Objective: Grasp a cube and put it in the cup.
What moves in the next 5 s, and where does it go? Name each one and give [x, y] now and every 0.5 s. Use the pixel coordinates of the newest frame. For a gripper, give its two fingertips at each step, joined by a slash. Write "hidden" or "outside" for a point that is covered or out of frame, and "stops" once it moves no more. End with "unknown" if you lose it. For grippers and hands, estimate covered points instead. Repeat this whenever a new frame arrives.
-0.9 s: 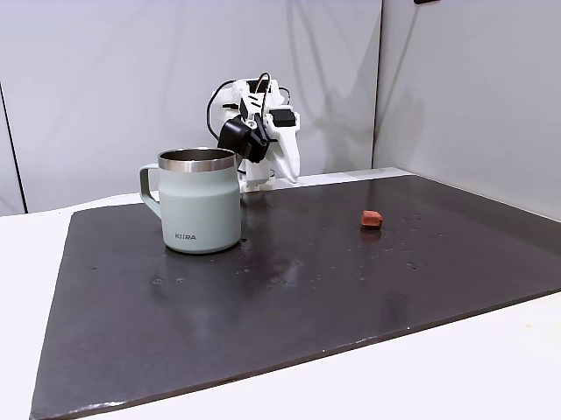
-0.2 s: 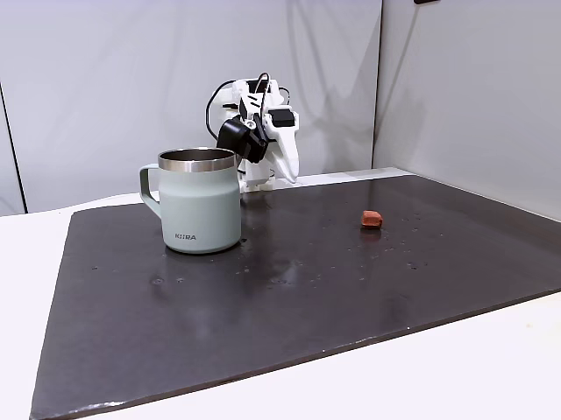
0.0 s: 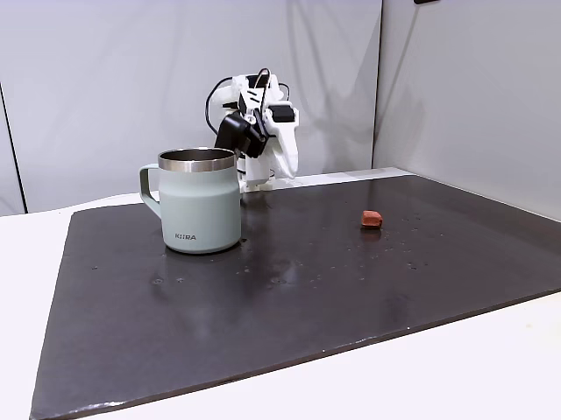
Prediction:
white robot gripper: [294, 178]/[290, 177] [316, 121]/[313, 119] [345, 116]/[341, 115] [358, 144]/[354, 143] [370, 172]/[366, 170] [373, 186]/[369, 183] [373, 197]/[369, 192] [372, 215]/[364, 203] [379, 214]/[367, 201] [377, 230]/[367, 216] [370, 231]/[364, 219]

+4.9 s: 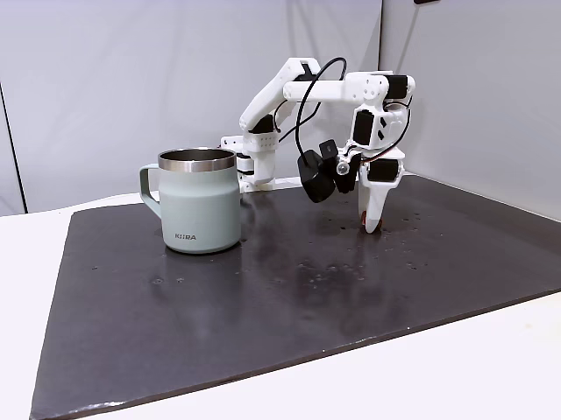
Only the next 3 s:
small red cube: [372, 220] [374, 213] [380, 178] [365, 134] [290, 111] [214, 114] [204, 136]
white robot gripper: [370, 233]/[364, 220] [369, 223]/[364, 213] [373, 186]/[369, 179] [358, 141]/[355, 135] [278, 116]/[283, 111] [200, 118]/[212, 112] [191, 142]/[202, 134]

